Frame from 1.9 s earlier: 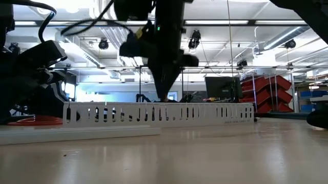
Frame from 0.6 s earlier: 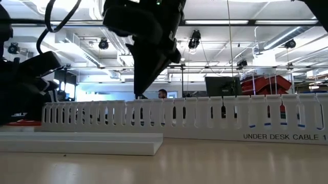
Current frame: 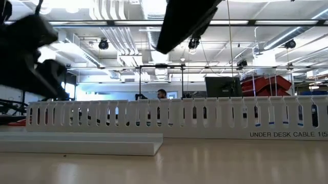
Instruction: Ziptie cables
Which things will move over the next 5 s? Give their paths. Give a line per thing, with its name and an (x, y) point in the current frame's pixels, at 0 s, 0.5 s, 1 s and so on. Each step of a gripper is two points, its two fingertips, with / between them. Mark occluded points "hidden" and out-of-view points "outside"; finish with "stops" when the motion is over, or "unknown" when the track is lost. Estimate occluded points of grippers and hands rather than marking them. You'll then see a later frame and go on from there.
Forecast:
white slotted cable tray: (182, 118) (173, 118) (163, 118) (162, 118) (164, 118) (165, 118) (165, 118) (166, 117) (150, 117) stops
black cable bundle: hidden hidden (322, 130) (323, 130) (323, 130) (322, 130) (322, 130) (322, 130) (309, 132) (305, 131) (301, 130)
left gripper: (57, 99)/(68, 99) (86, 104)/(96, 102) (115, 109)/(123, 105) (127, 116)/(135, 112) (127, 120)/(135, 118) (128, 120)/(136, 118) (128, 120)/(136, 118) (129, 120)/(137, 118) (107, 118)/(116, 116) (122, 116)/(129, 114) (138, 114)/(143, 112)
right gripper: (159, 51)/(165, 53) (160, 75)/(165, 74) (161, 99)/(165, 96) (150, 105)/(151, 101) (138, 104)/(137, 100) (138, 112)/(137, 106) (138, 113)/(137, 107) (155, 91)/(153, 87) (234, 61)/(230, 57) (262, 90)/(258, 86) (290, 119)/(286, 114)

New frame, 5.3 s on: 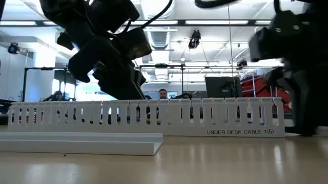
white slotted cable tray: (147, 118) (151, 111) (141, 112) (142, 114) (142, 115) (142, 117) (140, 117) (141, 117) (144, 117) (148, 117) (153, 115)
black cable bundle: (298, 130) hidden (287, 126) (287, 127) (287, 128) (286, 128) (284, 127) (285, 127) (290, 127) (294, 128) (297, 128)
left gripper: (148, 112)/(151, 110) (144, 108)/(148, 106) (144, 109)/(148, 107) (118, 101)/(122, 98) (92, 92)/(96, 89) (62, 93)/(67, 90) (26, 108)/(35, 106) (5, 119)/(16, 116) (8, 124)/(19, 119) (11, 129)/(21, 121) (18, 128)/(27, 119)
right gripper: (306, 136)/(303, 131) (288, 120)/(283, 116) (294, 111)/(283, 109) (238, 105)/(231, 102) (183, 99)/(179, 96) (155, 99)/(155, 96) (170, 108)/(173, 107) (172, 113)/(177, 113) (155, 112)/(161, 112) (139, 111)/(144, 111) (131, 110)/(138, 110)

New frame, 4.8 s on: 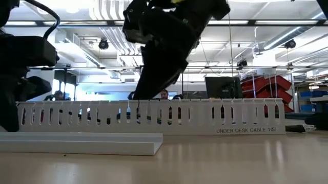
white slotted cable tray: (150, 117) (157, 112) (165, 108) (168, 107) (168, 106) (167, 106) (167, 104) (166, 102) (162, 105) (160, 109) (158, 112)
long white tray cover: (77, 143) (77, 143) (77, 143) (77, 143) (77, 143) (77, 143) (77, 143) (77, 143) (77, 143) (75, 145) (72, 147)
left gripper: (12, 132)/(23, 123) (26, 122)/(34, 113) (40, 112)/(46, 104) (46, 110)/(51, 102) (49, 107)/(53, 101) (50, 107)/(55, 101) (50, 108)/(54, 101) (52, 109)/(56, 102) (66, 107)/(69, 101) (55, 99)/(64, 97) (29, 86)/(47, 92)
right gripper: (129, 110)/(134, 110) (134, 109)/(143, 110) (140, 108)/(152, 109) (139, 108)/(153, 109) (121, 104)/(134, 105) (123, 105)/(136, 106) (121, 101)/(131, 102) (124, 93)/(129, 93) (152, 72)/(151, 69) (126, 88)/(128, 81) (65, 129)/(74, 115)

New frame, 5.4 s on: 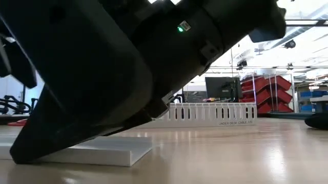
long white tray cover: (69, 149) (83, 143) (96, 126) (100, 62) (94, 28) (88, 20) (86, 20) (85, 21) (82, 44) (78, 58) (77, 66)
left gripper: (7, 76)/(34, 87) (24, 91)/(45, 97) (46, 101)/(63, 99) (90, 75)/(102, 61) (95, 32)/(109, 39) (89, 24)/(113, 40) (87, 24)/(117, 34) (87, 26)/(113, 28) (88, 49)/(111, 41) (80, 59)/(94, 52) (99, 66)/(104, 44)
right gripper: (15, 162)/(31, 143) (68, 156)/(78, 139) (117, 138)/(120, 121) (148, 76)/(139, 51) (154, 46)/(156, 22) (158, 35)/(170, 16) (159, 32)/(172, 13) (159, 31)/(172, 13) (153, 38)/(150, 17) (146, 54)/(141, 42) outside

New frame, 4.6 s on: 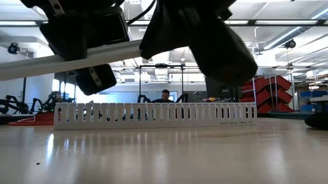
long white tray cover: (77, 60) (77, 68) (102, 88) (131, 110) (144, 127) (149, 138) (149, 138) (149, 138) (156, 138) (164, 137) (172, 137)
left gripper: (78, 60)/(90, 54) (104, 67)/(107, 42) (152, 88)/(148, 66) (202, 112)/(192, 95) (208, 122)/(201, 102) (121, 104)/(126, 77) (28, 85)/(41, 45) outside outside outside outside
right gripper: (145, 58)/(140, 48) outside outside outside outside (172, 36)/(159, 11) (96, 62)/(89, 37) (37, 91)/(82, 100) (25, 109)/(60, 111) (12, 127)/(38, 121) (0, 145)/(15, 132)

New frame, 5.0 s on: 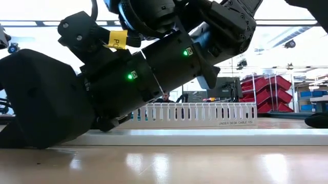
white slotted cable tray: (156, 116) (156, 116) (156, 116) (156, 116) (156, 116) (129, 114) (104, 116) stops
long white tray cover: (172, 137) (173, 134) (182, 109) (204, 49) (206, 44) (214, 46) (220, 56) (235, 67) (244, 77) (245, 83) (245, 88)
left gripper: outside (10, 111)/(15, 106) (26, 115)/(32, 110) (49, 116)/(55, 108) (68, 120)/(72, 111) (29, 117)/(33, 110) outside (81, 55)/(79, 44) (113, 70)/(113, 55) (129, 91)/(129, 76) (140, 112)/(137, 100)
right gripper: (0, 145)/(15, 132) (8, 143)/(25, 130) (40, 125)/(50, 113) (76, 61)/(85, 54) (84, 62)/(92, 55) (101, 79)/(108, 72) (109, 93)/(115, 87) (143, 75)/(144, 67) (163, 82)/(160, 75) (166, 90)/(162, 82) (166, 96)/(161, 88)

